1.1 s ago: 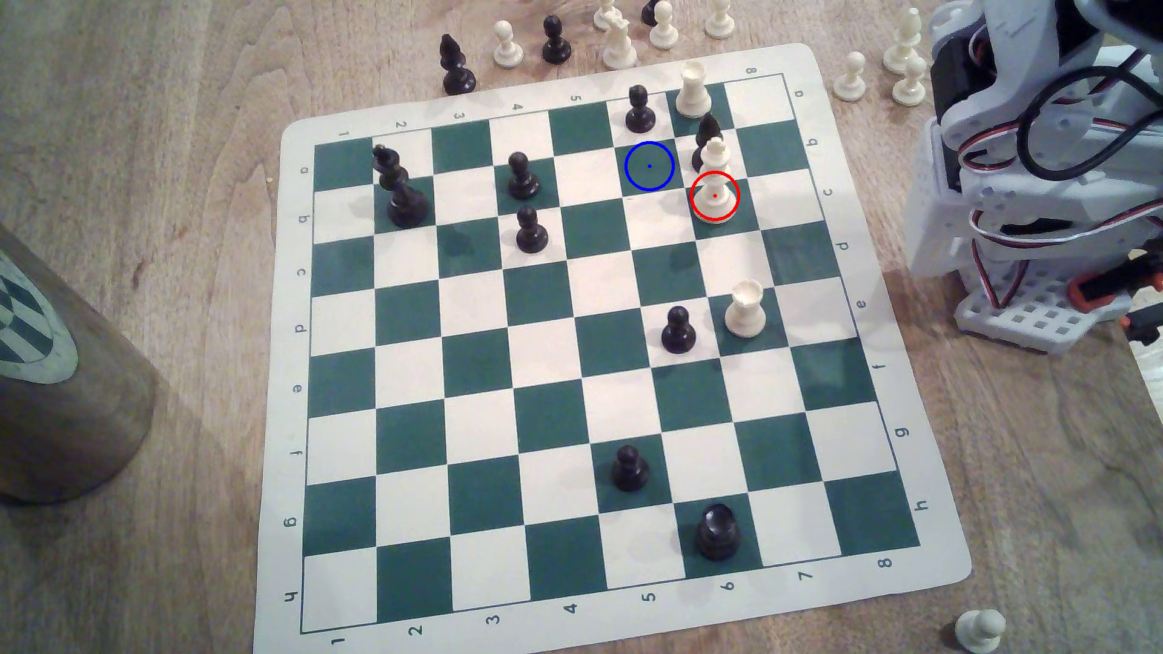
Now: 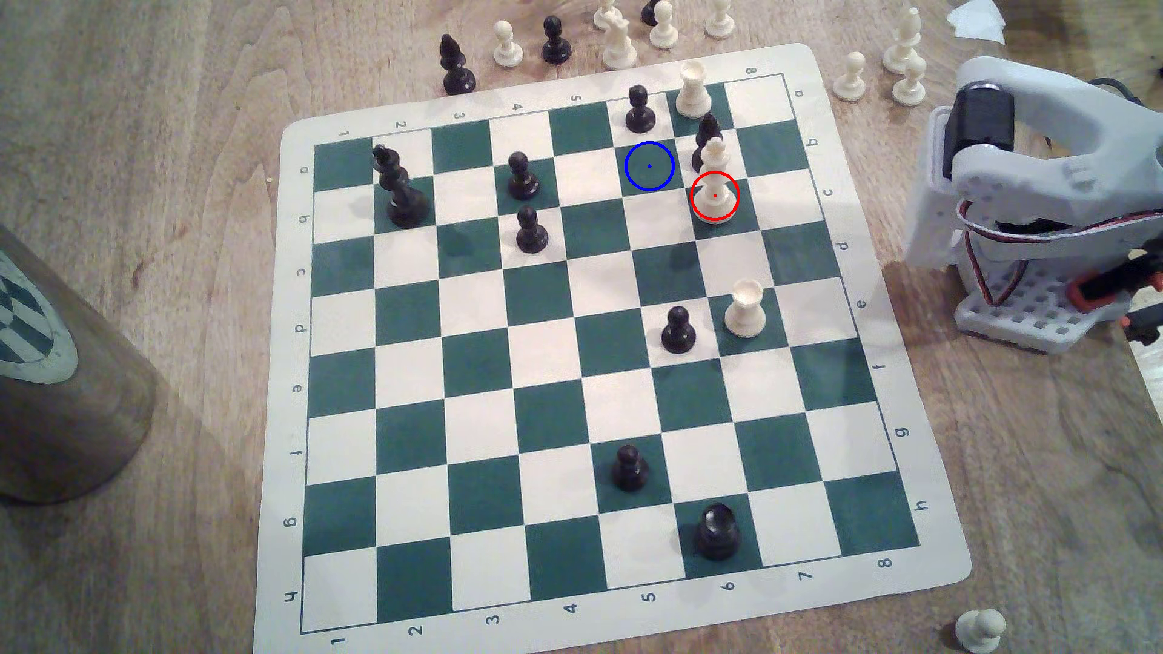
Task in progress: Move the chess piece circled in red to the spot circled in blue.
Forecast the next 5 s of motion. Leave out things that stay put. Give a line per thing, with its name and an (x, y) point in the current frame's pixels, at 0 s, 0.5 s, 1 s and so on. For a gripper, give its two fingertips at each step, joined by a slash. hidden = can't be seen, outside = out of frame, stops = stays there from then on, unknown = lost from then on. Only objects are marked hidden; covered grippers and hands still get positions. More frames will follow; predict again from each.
white chess king: (714, 178) (714, 178) (714, 178) (714, 178) (714, 178) (714, 178) (714, 178) (713, 175) (670, 135) (633, 118) (645, 140)
white robot gripper: outside outside (729, 67)/(740, 82) (705, 135)/(718, 148) (702, 188)/(719, 196) (691, 194)/(727, 189) (683, 187)/(720, 177) (686, 181)/(718, 169) (648, 129)/(677, 121) (615, 109)/(644, 101) (624, 131)/(656, 123)

